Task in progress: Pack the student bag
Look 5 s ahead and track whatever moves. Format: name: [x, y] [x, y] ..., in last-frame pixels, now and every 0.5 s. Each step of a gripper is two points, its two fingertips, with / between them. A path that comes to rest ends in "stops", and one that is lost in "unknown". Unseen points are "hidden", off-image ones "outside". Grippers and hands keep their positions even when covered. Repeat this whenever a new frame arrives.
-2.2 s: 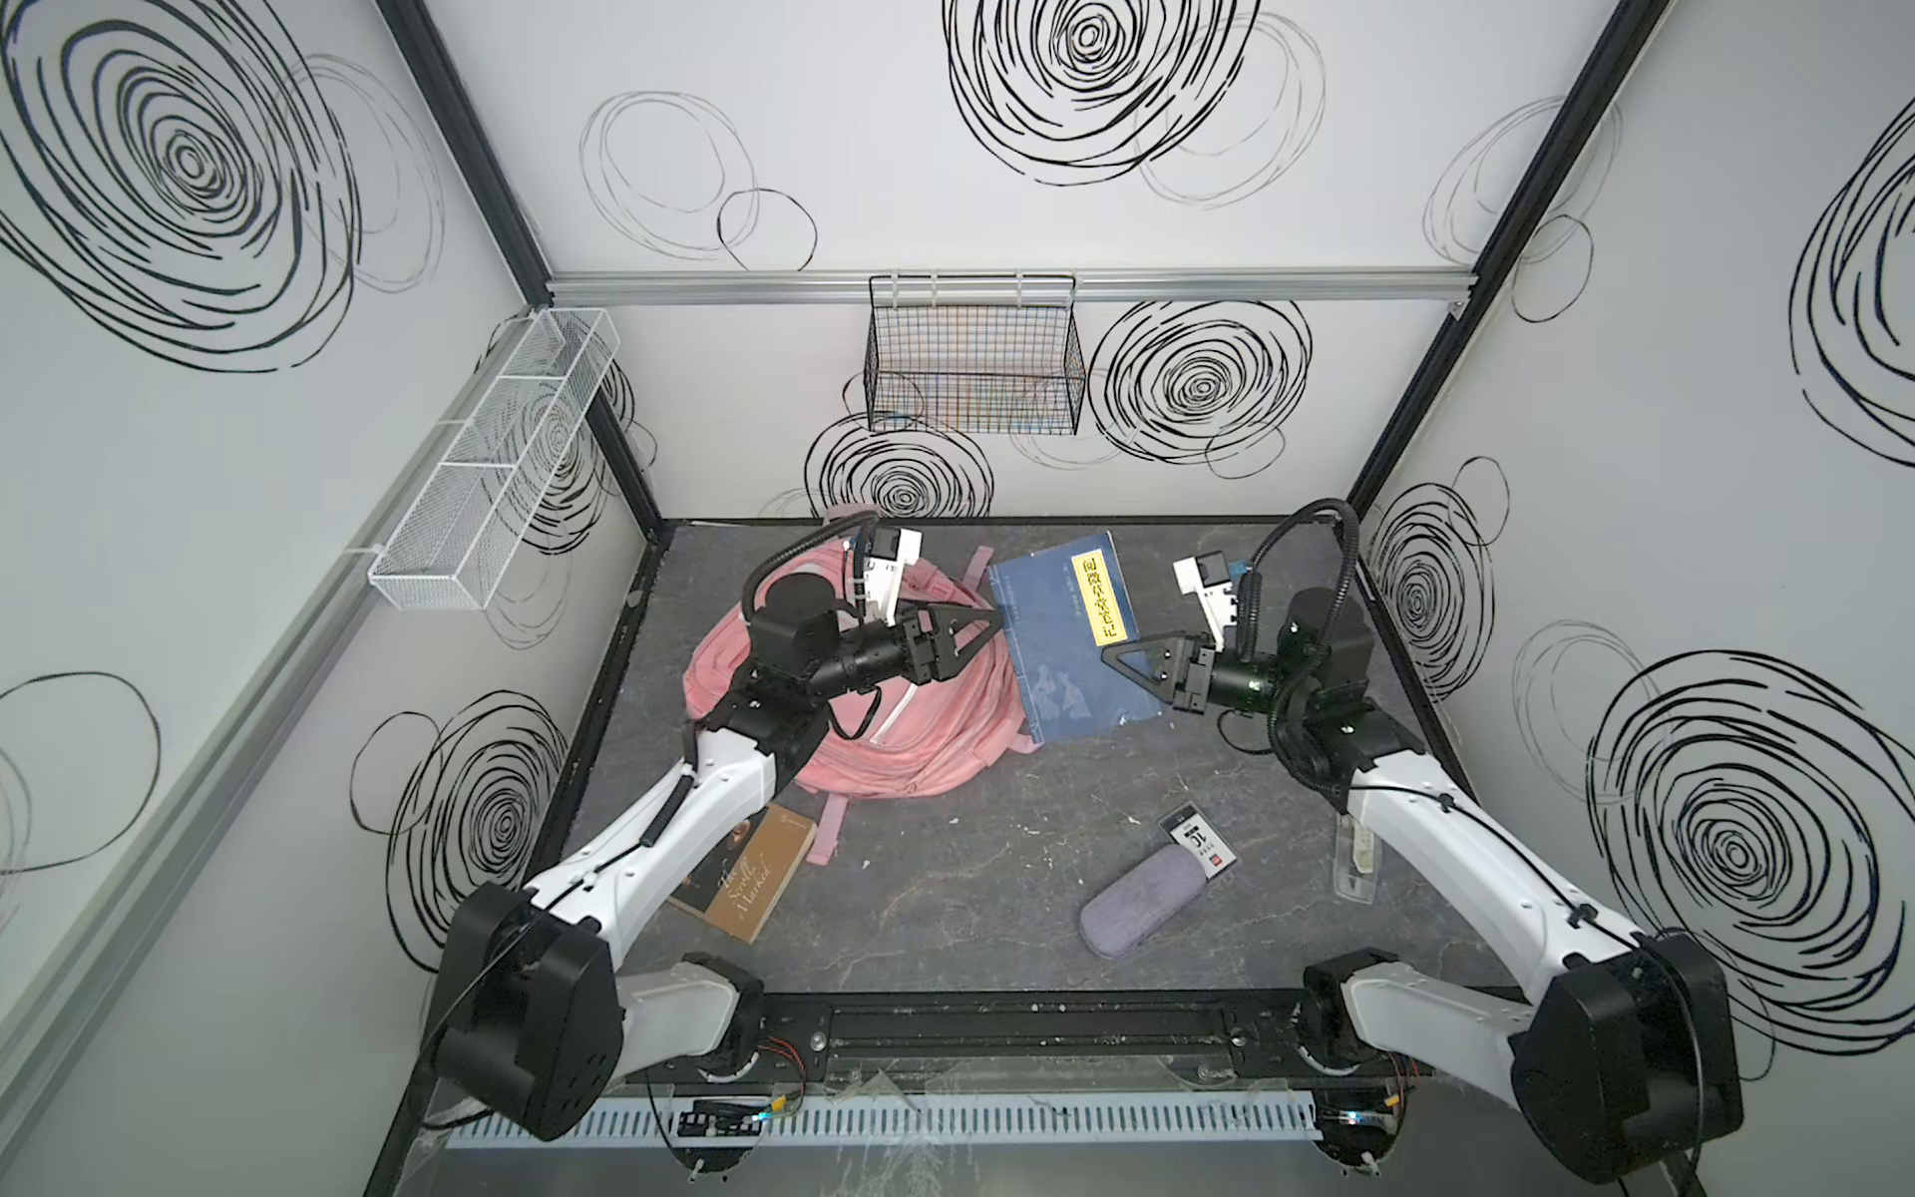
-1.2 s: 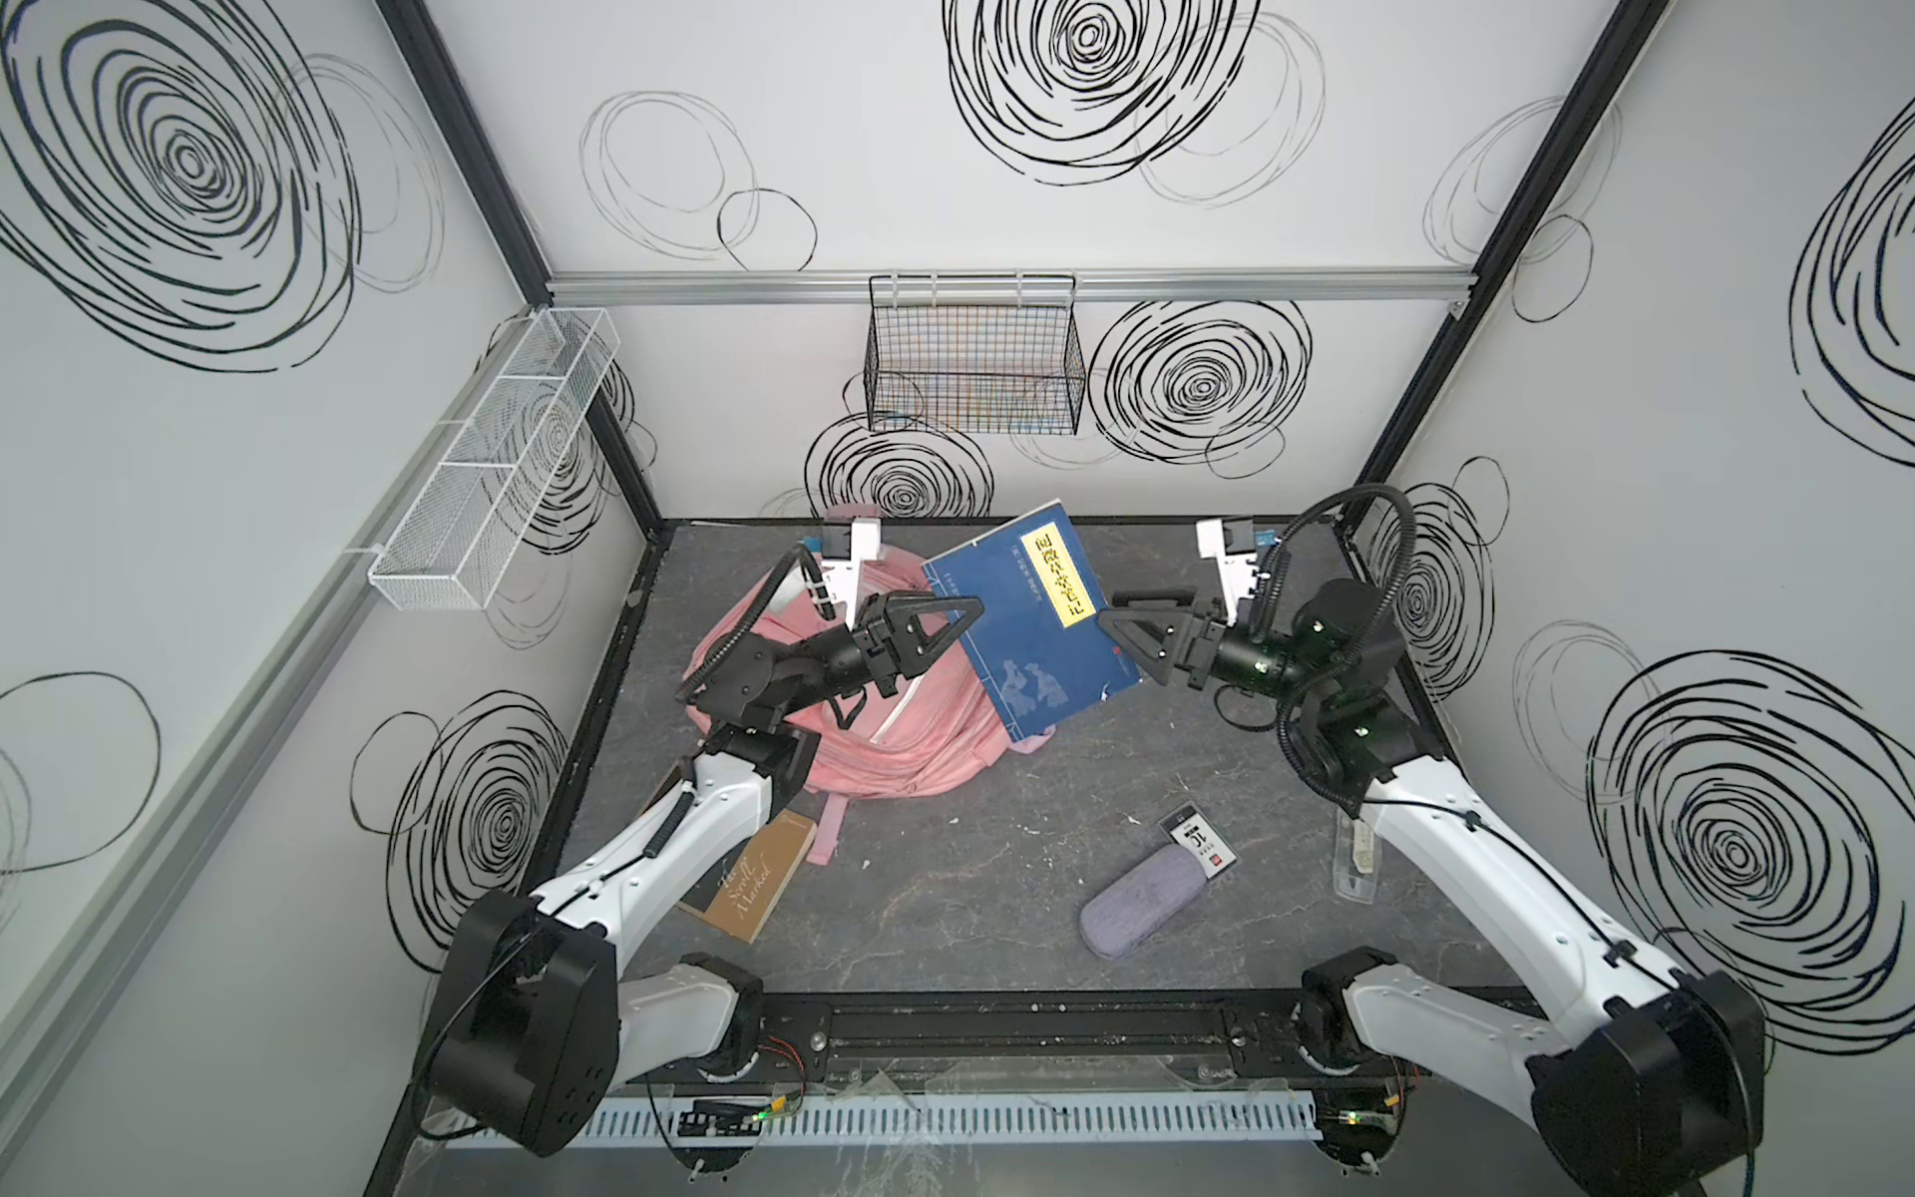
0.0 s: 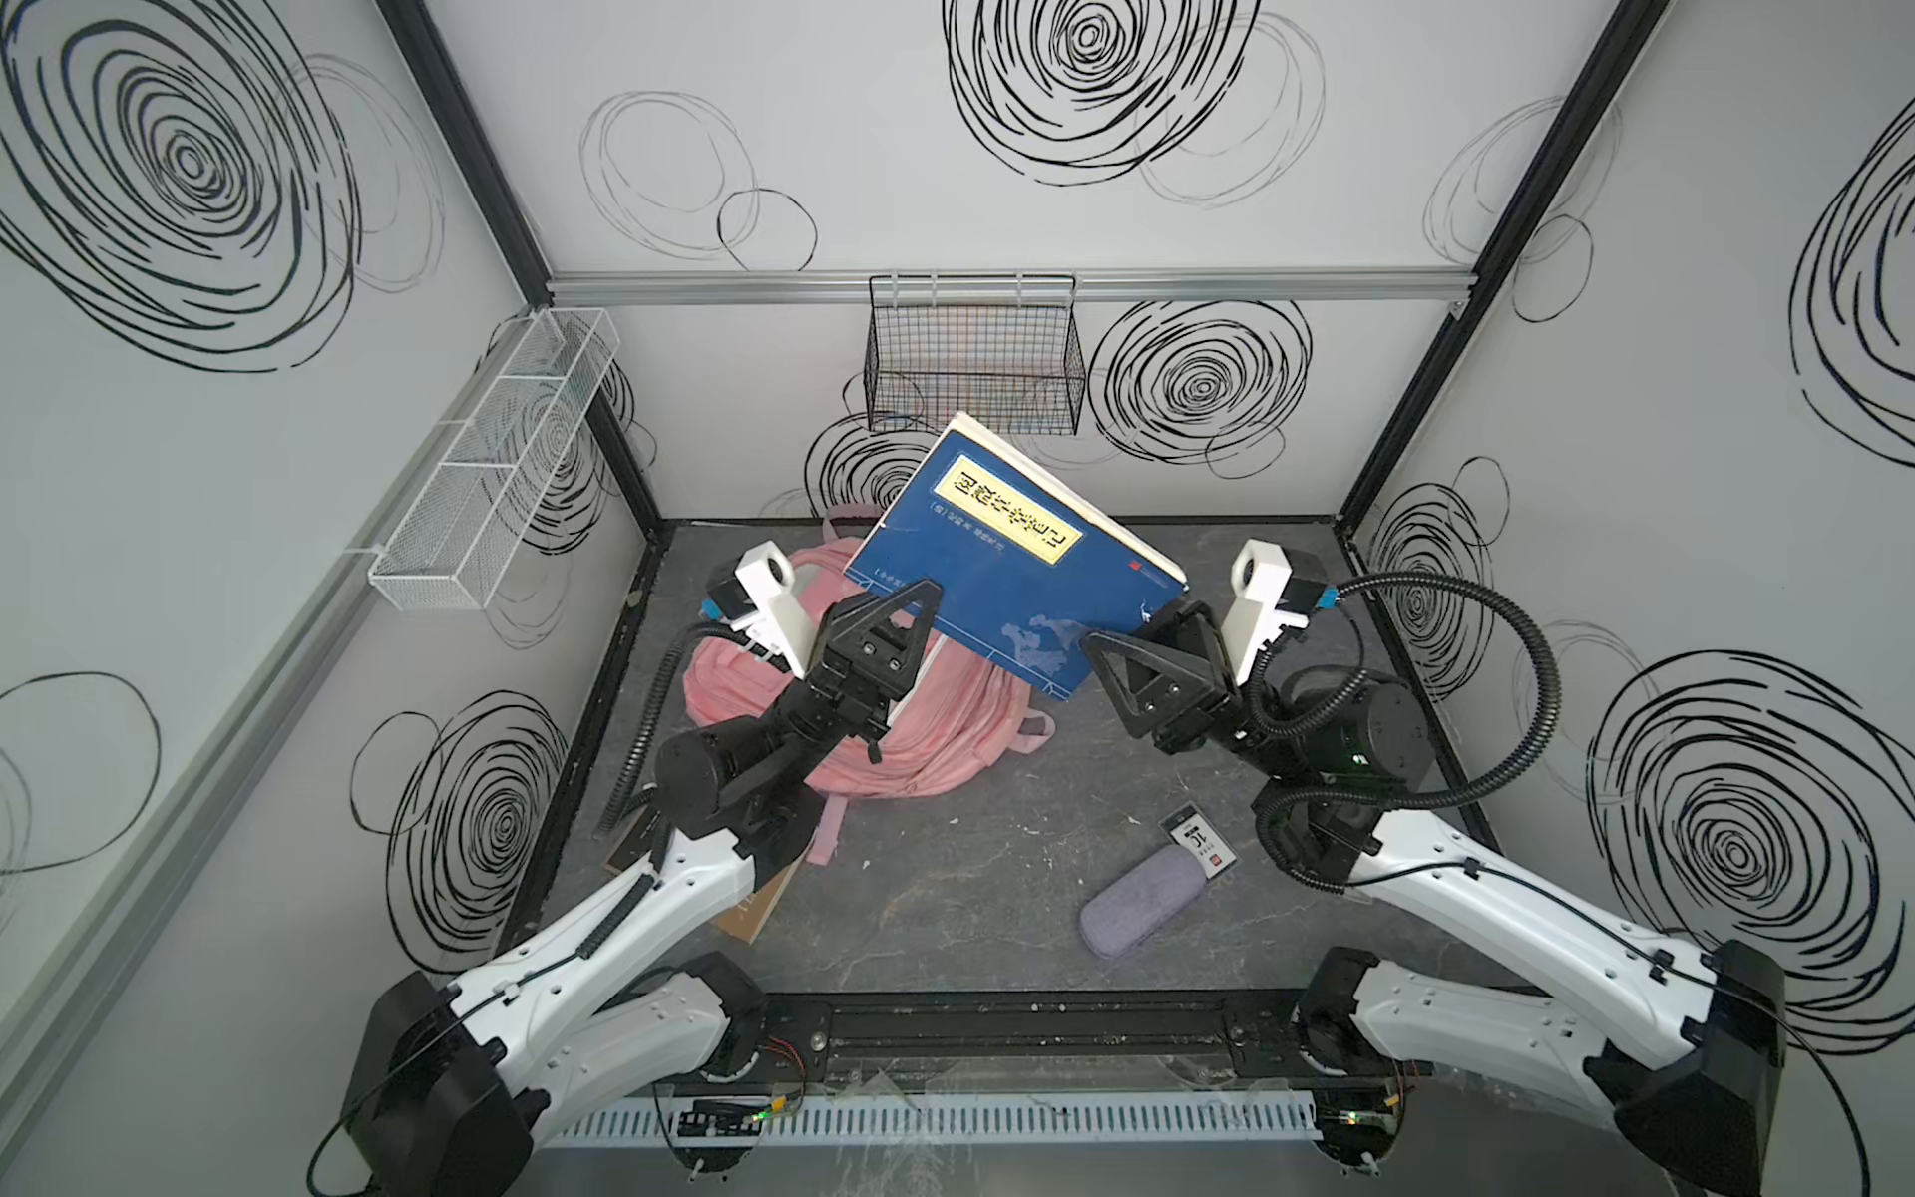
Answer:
blue book with yellow label: [1017, 557] [1047, 568] [1116, 550] [1120, 553] [1113, 563] [1109, 569] [1107, 574] [1107, 576] [1101, 584] [1074, 607] [1020, 682]
robot's left gripper: [932, 581]/[931, 587] [947, 598]/[947, 605] [868, 585]/[915, 603] [776, 615]/[840, 614] [826, 633]/[891, 640] [924, 642]/[985, 672] [936, 661]/[993, 696] [960, 680]/[1007, 709] [979, 687]/[979, 687] [962, 654]/[963, 654] [938, 633]/[939, 634]
robot's right gripper: [1085, 640]/[1078, 587] [1082, 611]/[1082, 606] [1160, 572]/[1162, 569] [1137, 559]/[1140, 558] [1130, 569]/[1133, 567] [1123, 576]/[1126, 575] [1120, 576]/[1123, 575] [1120, 580]/[1123, 579] [1114, 586]/[1117, 585] [1089, 607]/[1092, 606] [1047, 674]/[1049, 675]

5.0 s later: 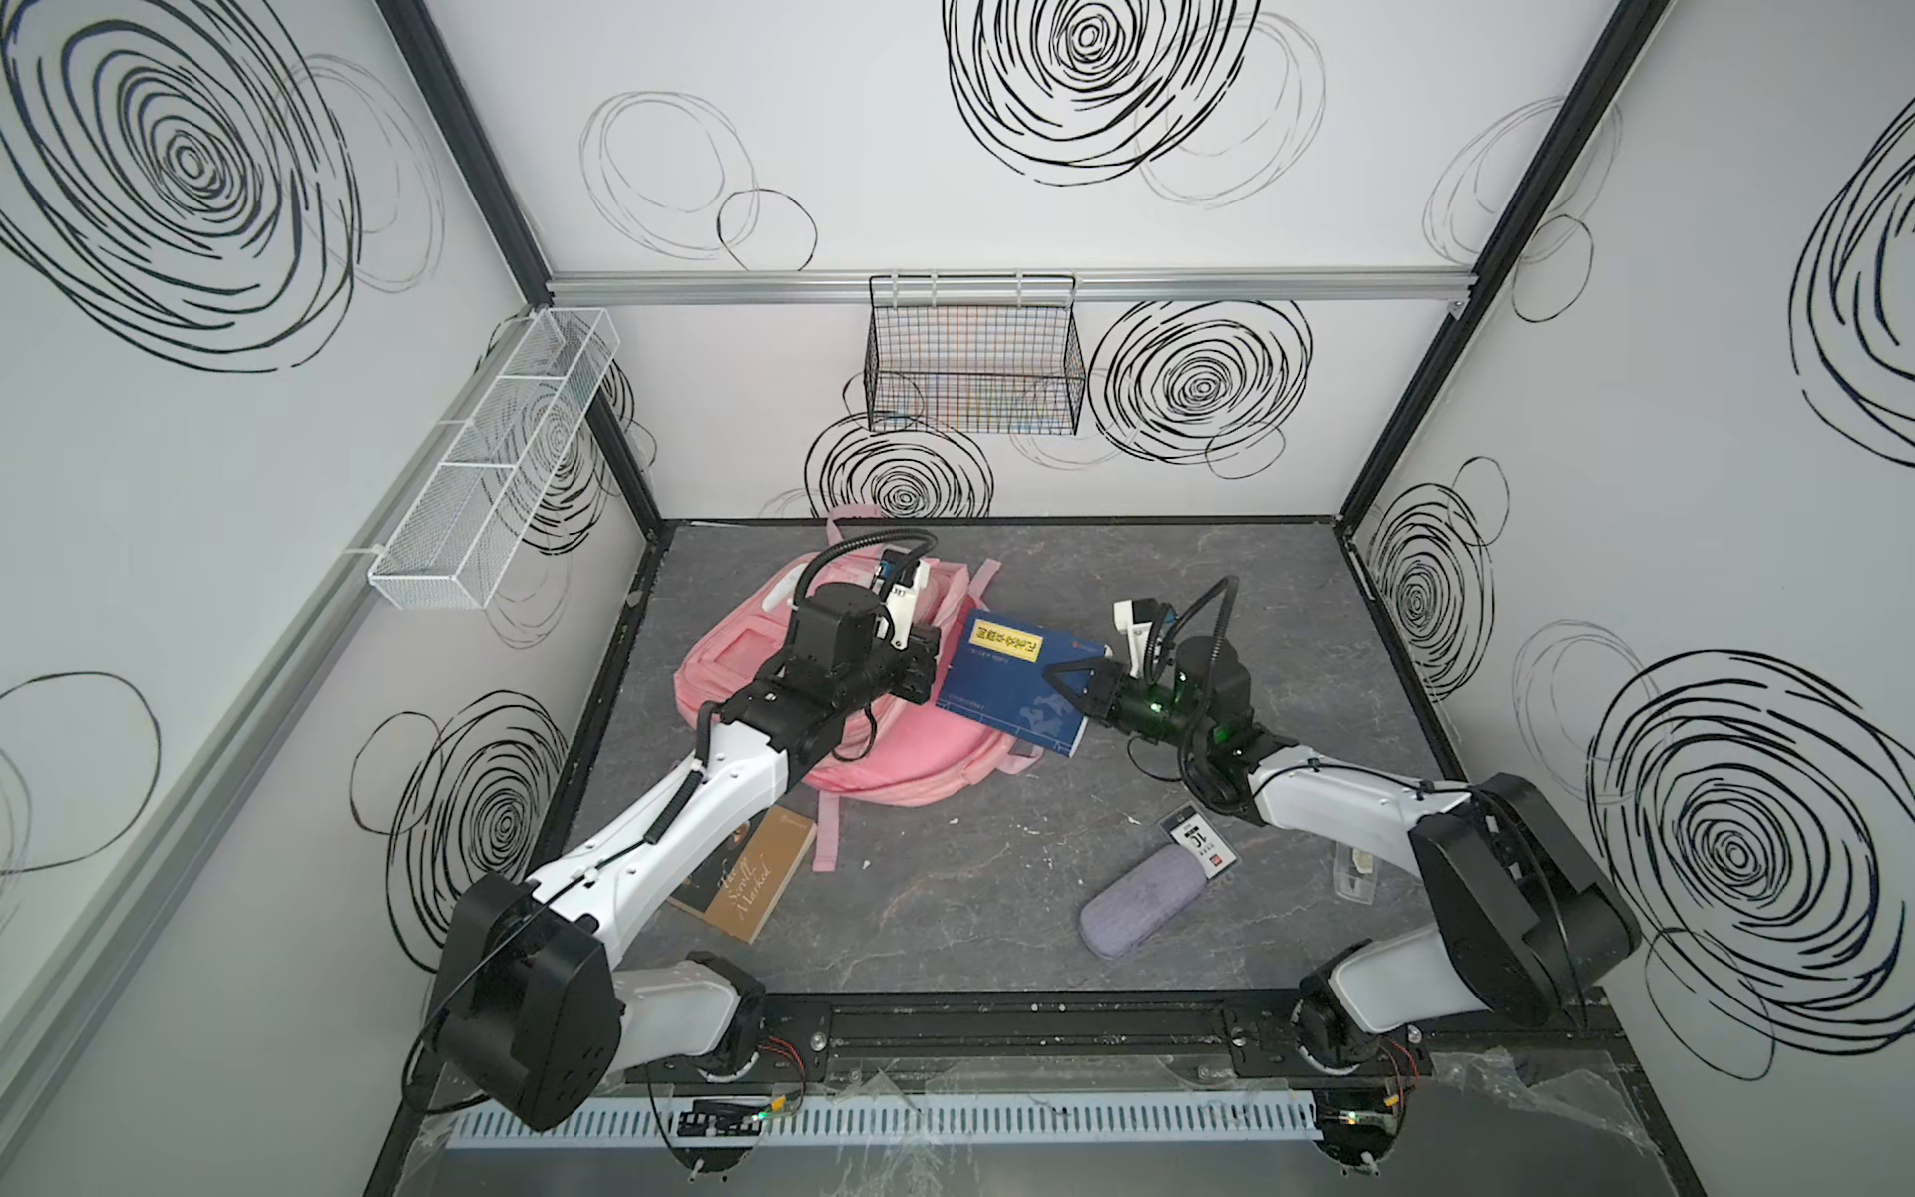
blue book with yellow label: [1020, 682] [1001, 683] [982, 684] [963, 685] [961, 685] [958, 685] hidden hidden hidden hidden hidden
pink backpack: [856, 676] [889, 689] [922, 702] [954, 715] [956, 715] [957, 715] [947, 715] [932, 712] stops
robot's left gripper: [938, 633]/[939, 634] [996, 636]/[997, 636] [1006, 606]/[1006, 606] [1020, 623]/[1021, 624] [1030, 635]/[1030, 635] [1021, 628]/[1022, 629] [986, 602]/[1002, 608] [874, 586]/[916, 588] [739, 690]/[789, 666] [662, 808]/[700, 757] [667, 856]/[699, 791]
robot's right gripper: [1047, 674]/[1049, 675] [1054, 686]/[1055, 688] [1042, 683]/[1043, 685] [998, 663]/[998, 666] [985, 662]/[986, 665] [988, 652]/[1007, 675] [1039, 676]/[1085, 697] [1025, 631]/[1082, 631] [887, 733]/[944, 702] [815, 854]/[864, 809] [793, 864]/[836, 823]

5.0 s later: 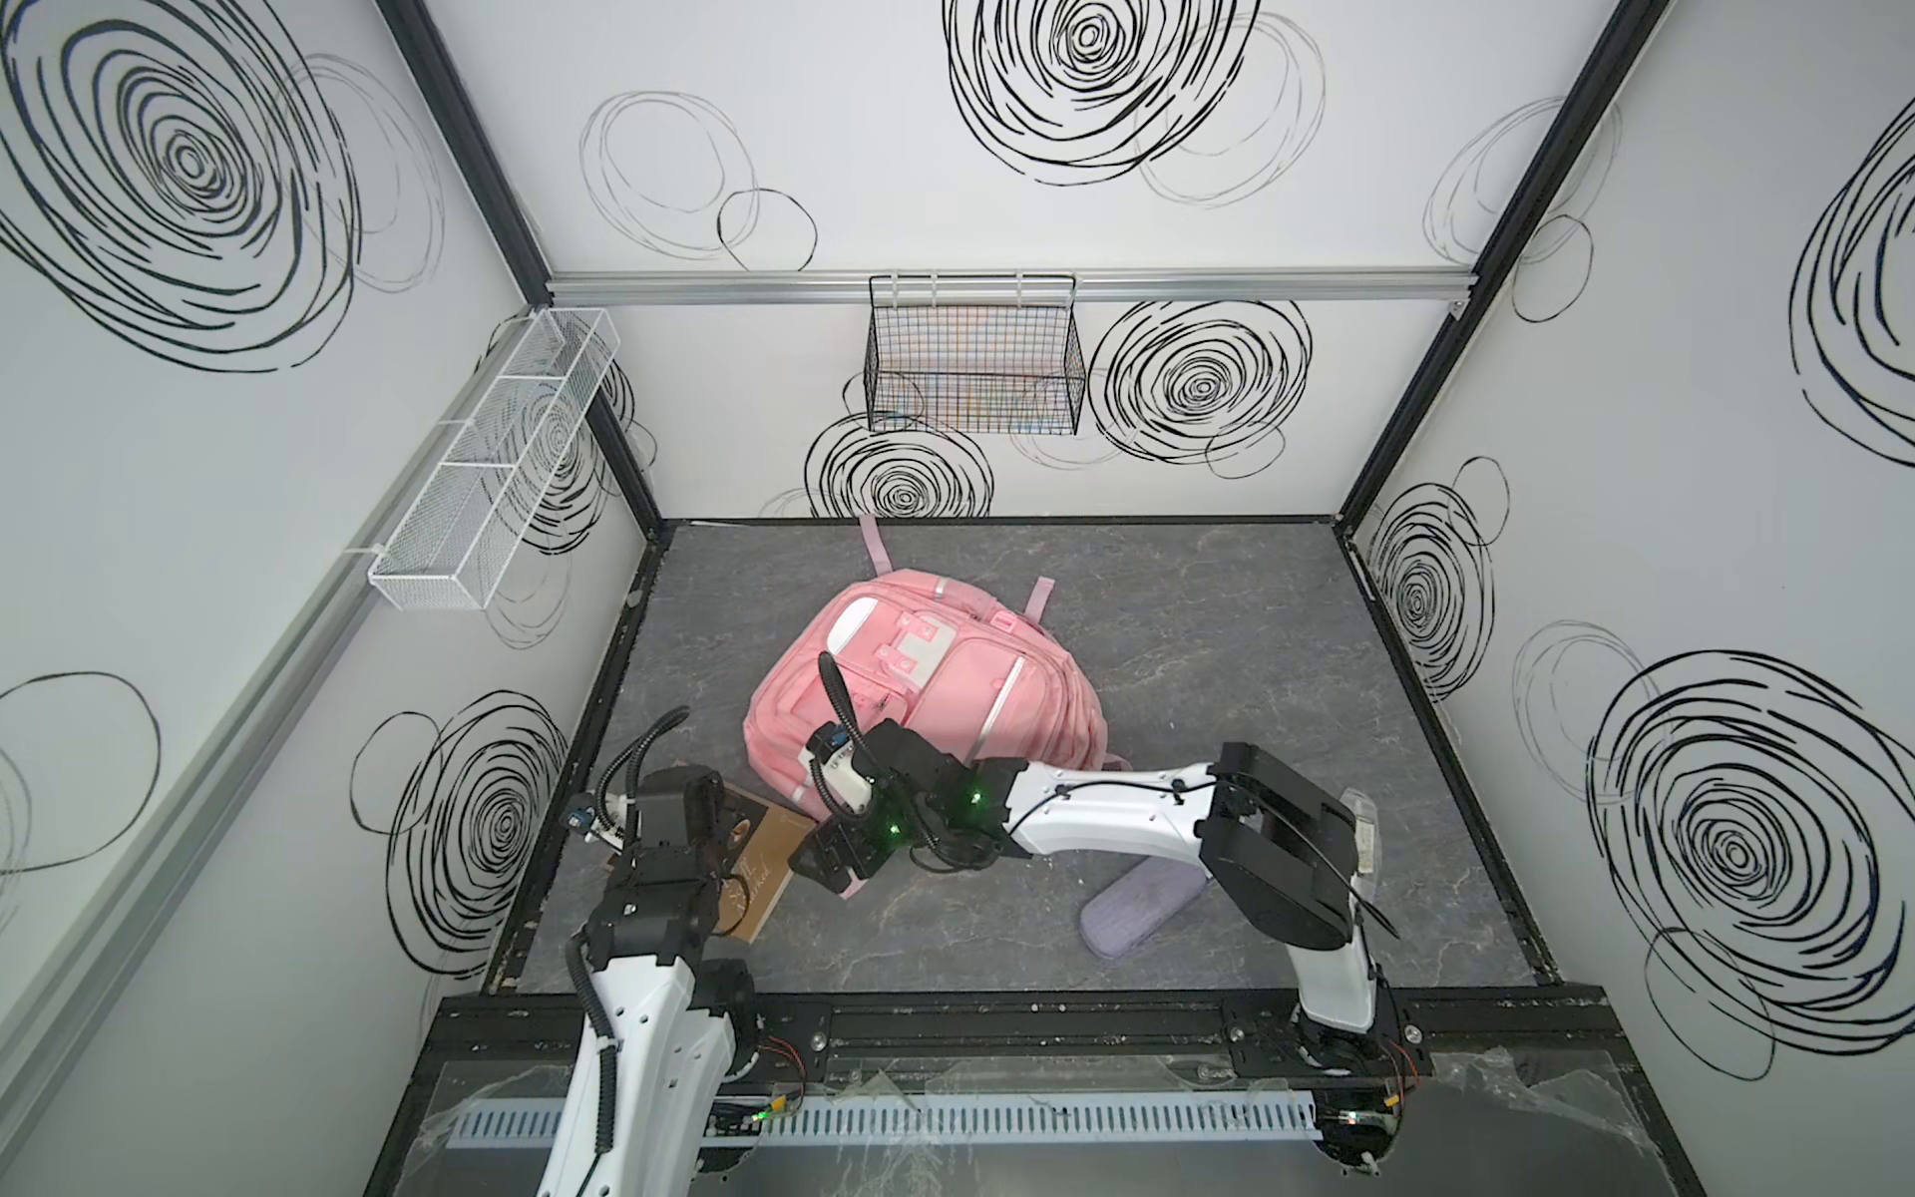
brown and black book: [736, 859] [731, 859] [721, 856] [718, 854] [716, 853] [723, 849] [734, 845] [764, 757] [838, 629] [928, 556] [926, 570]
robot's left gripper: [667, 856]/[699, 791] [663, 883]/[695, 809] [655, 906]/[681, 829] [664, 907]/[690, 831] [662, 900]/[689, 826] [662, 891]/[690, 819] [664, 884]/[695, 813] [601, 685]/[662, 625] [658, 573]/[734, 544] [831, 596]/[880, 591] [880, 603]/[900, 613]
robot's right gripper: [793, 864]/[836, 823] [784, 860]/[828, 821] [760, 837]/[801, 799] [756, 845]/[795, 806] [754, 861]/[789, 823] [776, 850]/[787, 840] [784, 841]/[788, 838] [766, 763]/[769, 761] [887, 656]/[891, 655] [979, 606]/[980, 603] [995, 659]/[995, 654]

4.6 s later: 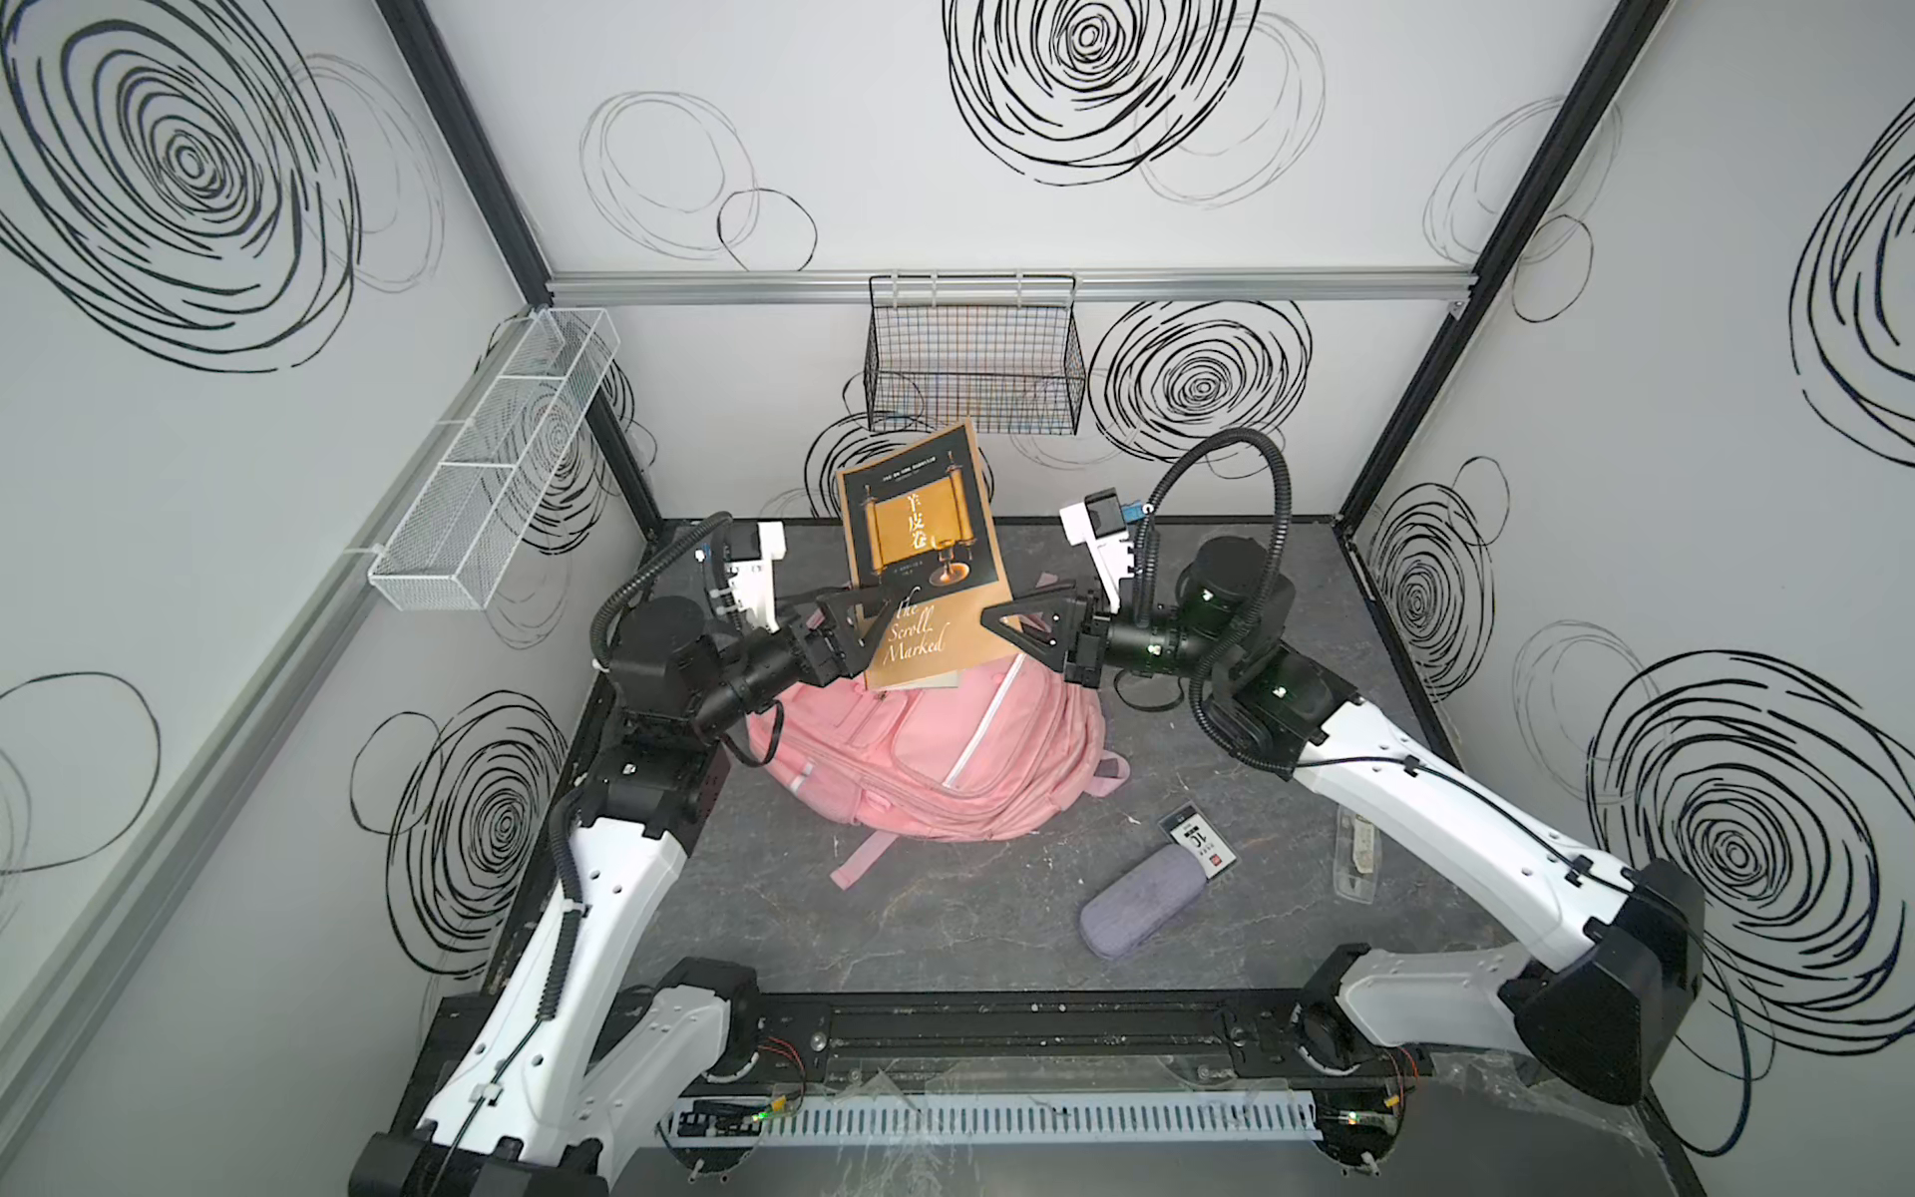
brown and black book: [928, 557] [926, 573] [925, 590] [904, 515] [919, 521] [943, 554] [953, 559] [974, 569] [1030, 564] [1119, 551] [1152, 566]
robot's left gripper: [852, 593]/[896, 596] [885, 604]/[895, 610] [882, 597]/[885, 599] [858, 546]/[860, 550] [871, 573]/[870, 582] [895, 603]/[896, 611] [907, 612]/[909, 620] [920, 624]/[922, 632] [868, 605]/[905, 651] [878, 623]/[939, 654] [946, 668]/[1006, 701]
robot's right gripper: [983, 618]/[985, 614] [1000, 658]/[1000, 653] [1056, 645]/[1079, 597] [1031, 685]/[1026, 635] [1022, 664]/[1007, 609] [1065, 657]/[1035, 595] [1026, 651]/[1011, 614] [1032, 635]/[1029, 626] [1079, 625]/[1078, 617] [1150, 609]/[1153, 604] [1162, 610]/[1168, 607]

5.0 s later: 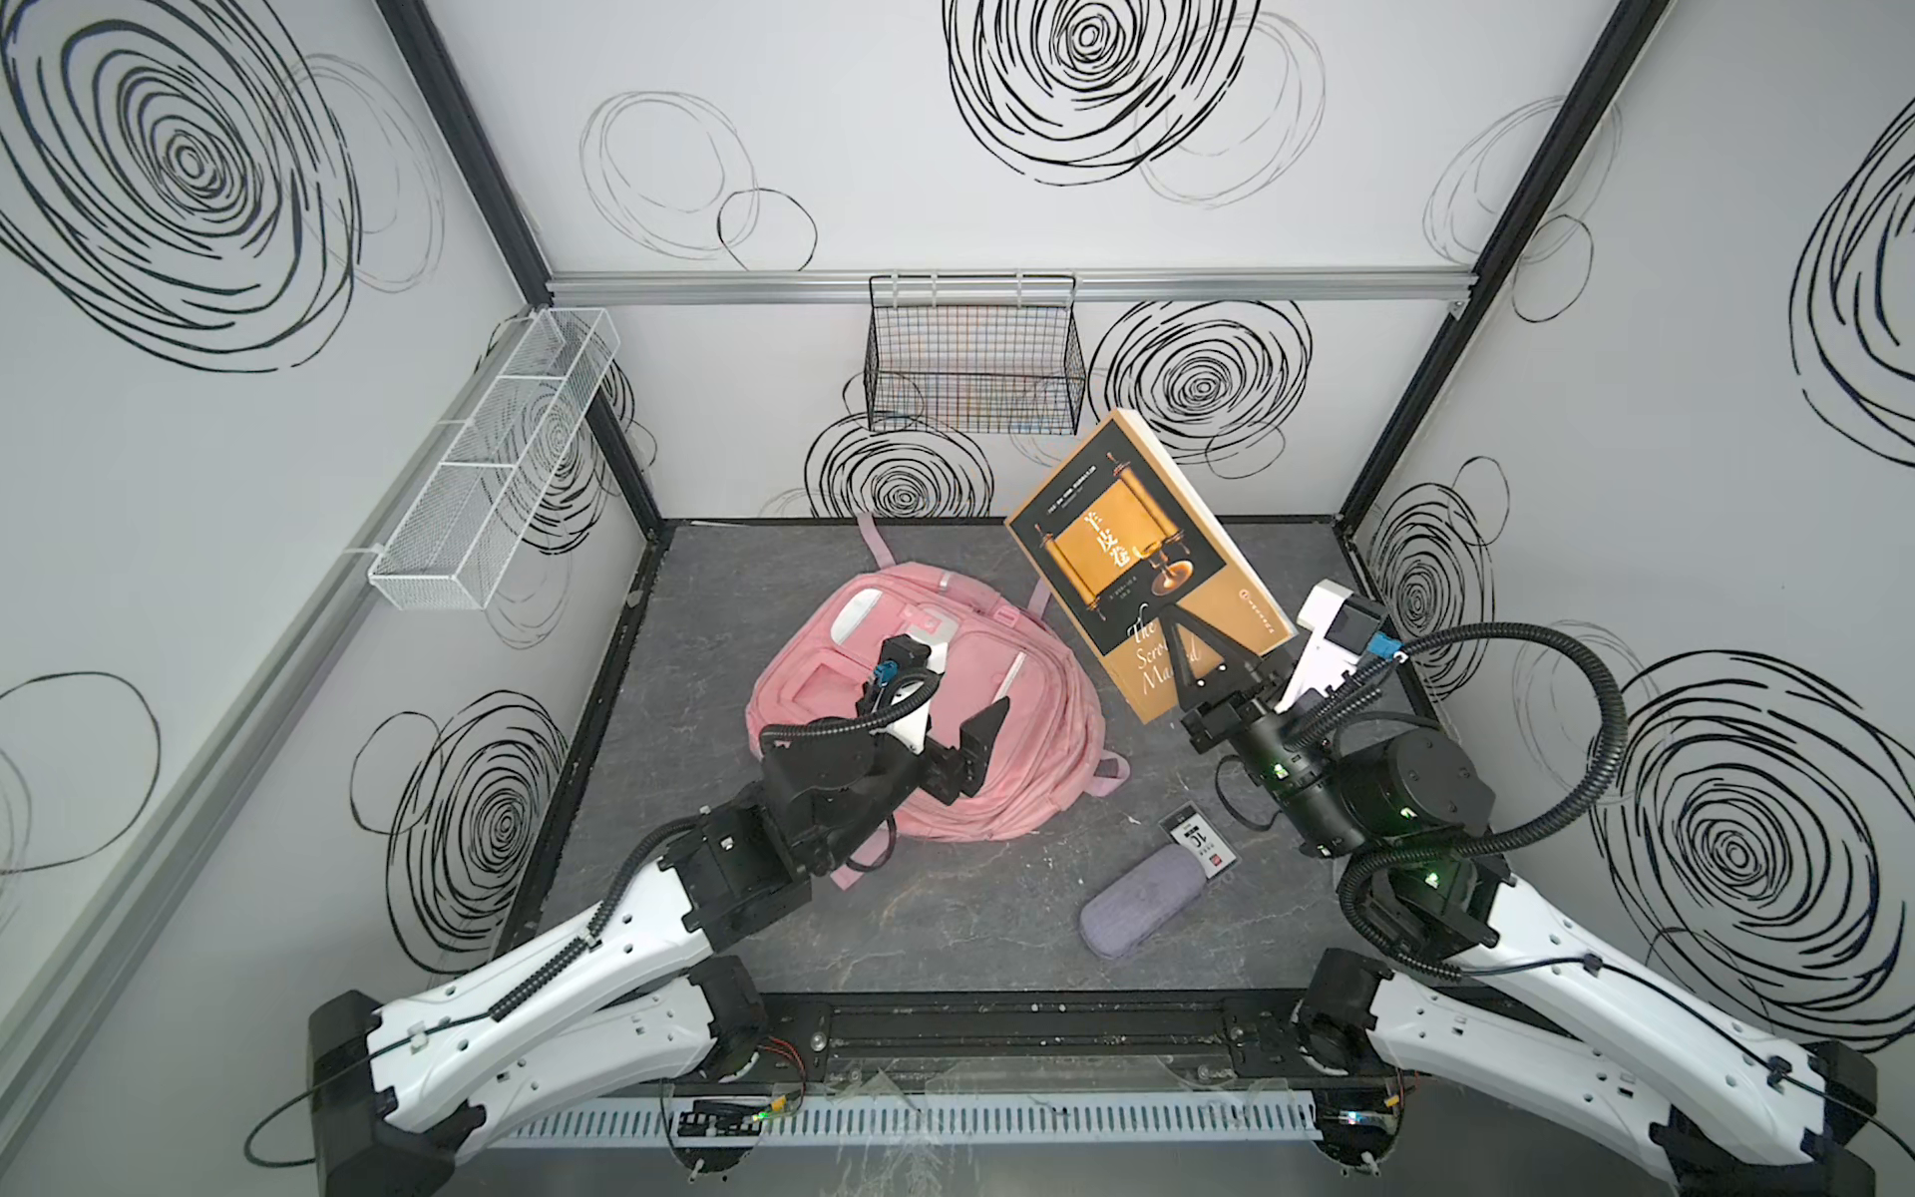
brown and black book: [1152, 566] [1173, 572] [1169, 585] [1166, 618] [1183, 643] [1204, 656] [1220, 669] [1213, 679] stops
robot's left gripper: [946, 668]/[1006, 701] [980, 686]/[1038, 720] [1011, 726]/[1067, 759] [1022, 743]/[1081, 773] [1021, 749]/[1080, 781] [1035, 749]/[1093, 784] [1051, 747]/[1109, 785] [1029, 729]/[1073, 754] [1042, 732]/[1089, 757] [1054, 737]/[1082, 754] [1061, 741]/[1073, 748]
robot's right gripper: [1162, 610]/[1168, 607] [1185, 607]/[1192, 606] [1175, 613]/[1181, 613] [1180, 642]/[1186, 641] [1201, 663]/[1208, 663] [1229, 670]/[1233, 673] [1226, 687]/[1230, 690] [1217, 700]/[1220, 703] stops

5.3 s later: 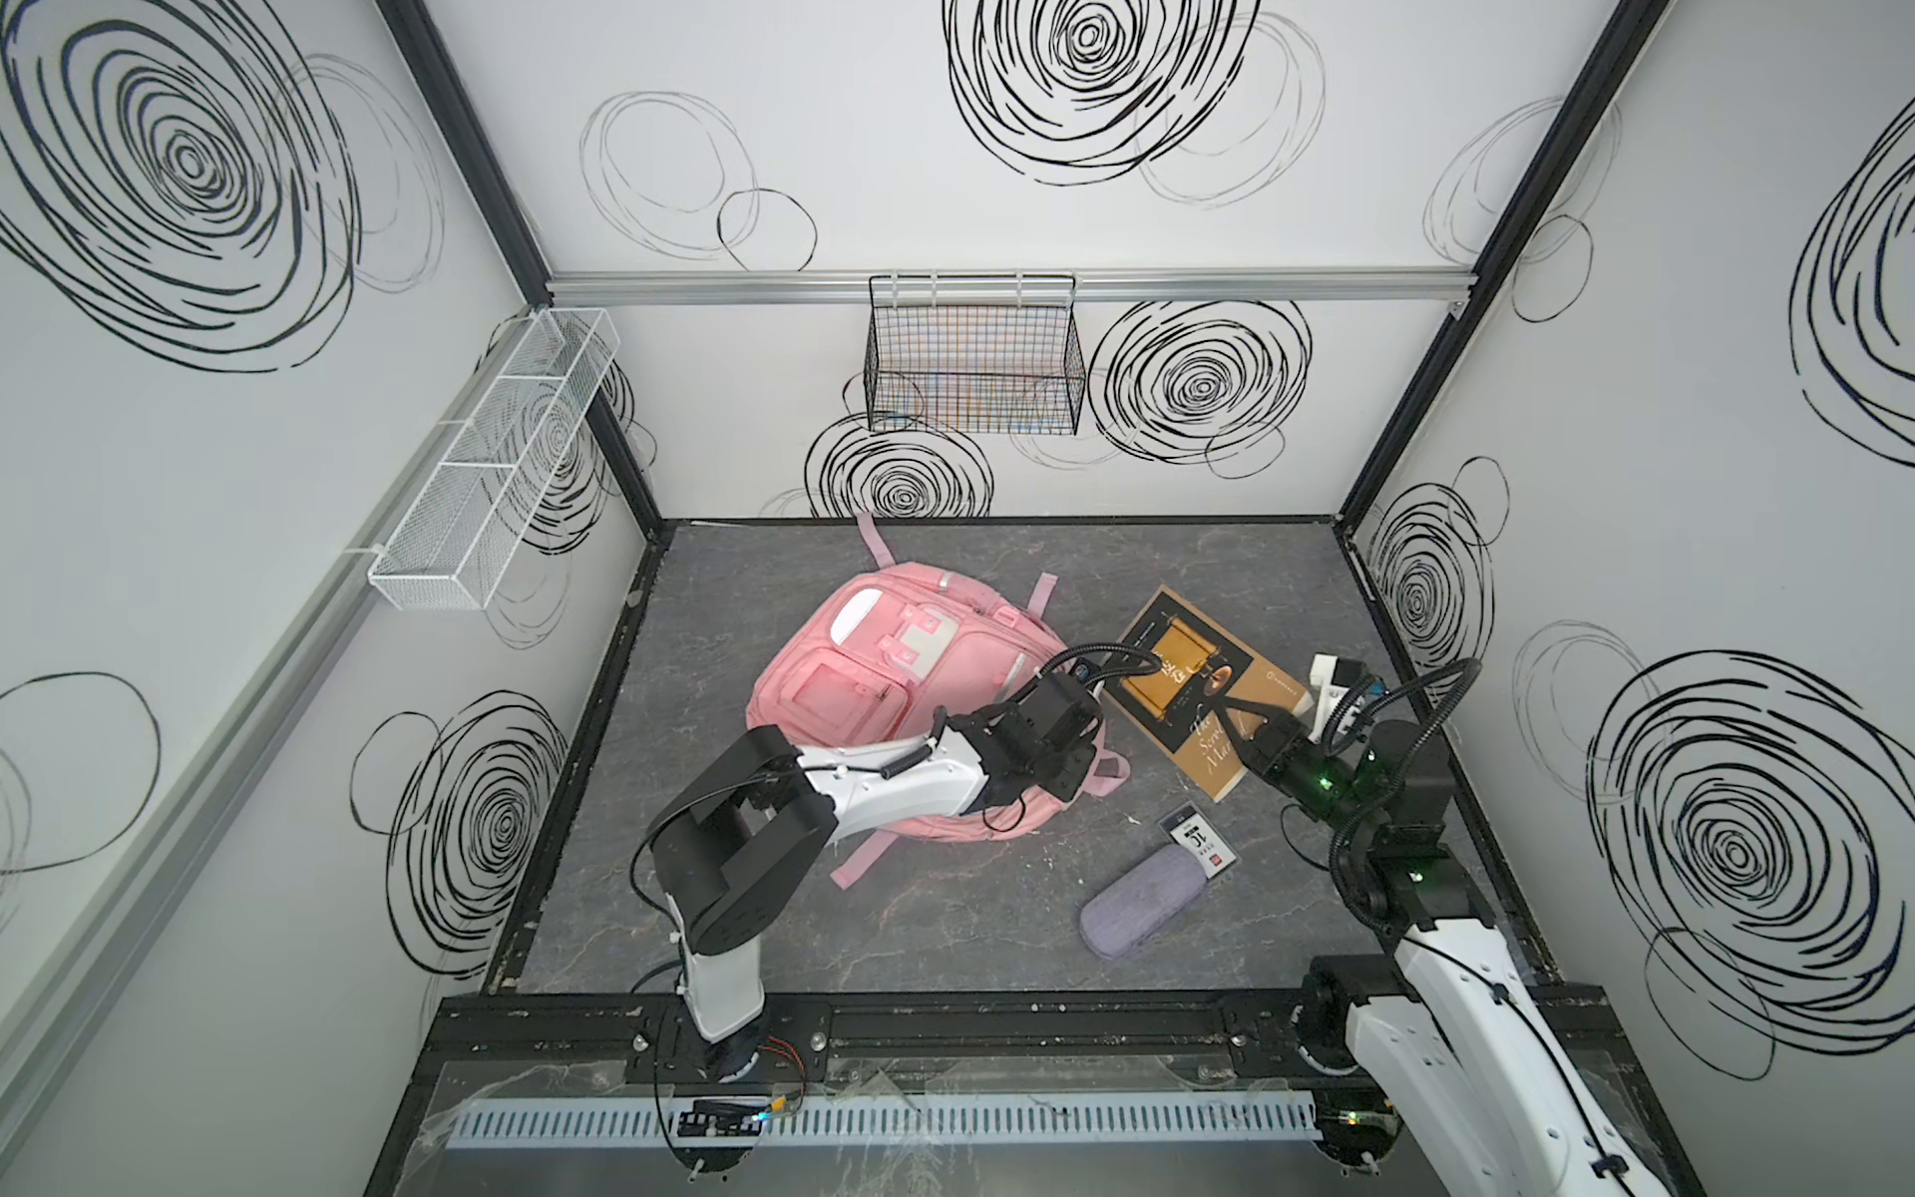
brown and black book: [1206, 691] [1200, 694] [1167, 703] [1113, 711] [1068, 709] [1033, 694] [972, 682] hidden hidden hidden hidden
robot's left gripper: [1070, 746]/[1070, 746] [1058, 700]/[1058, 700] [1035, 659]/[1036, 659] [1035, 658]/[1036, 658] [1030, 665]/[1030, 665] [1026, 666]/[1027, 666] [1028, 667]/[1029, 667] [1028, 667]/[1028, 668] [946, 608]/[991, 622] [793, 631]/[842, 631] [773, 652]/[823, 650]
robot's right gripper: [1213, 703]/[1217, 706] [1211, 704]/[1214, 707] [1176, 713]/[1179, 716] [1129, 720]/[1131, 724] [1081, 715]/[1084, 719] [1052, 709]/[1055, 714] [994, 680]/[997, 685] [983, 667]/[1004, 694] [1080, 702]/[1115, 719] [965, 790]/[1002, 776] [921, 870]/[949, 806]

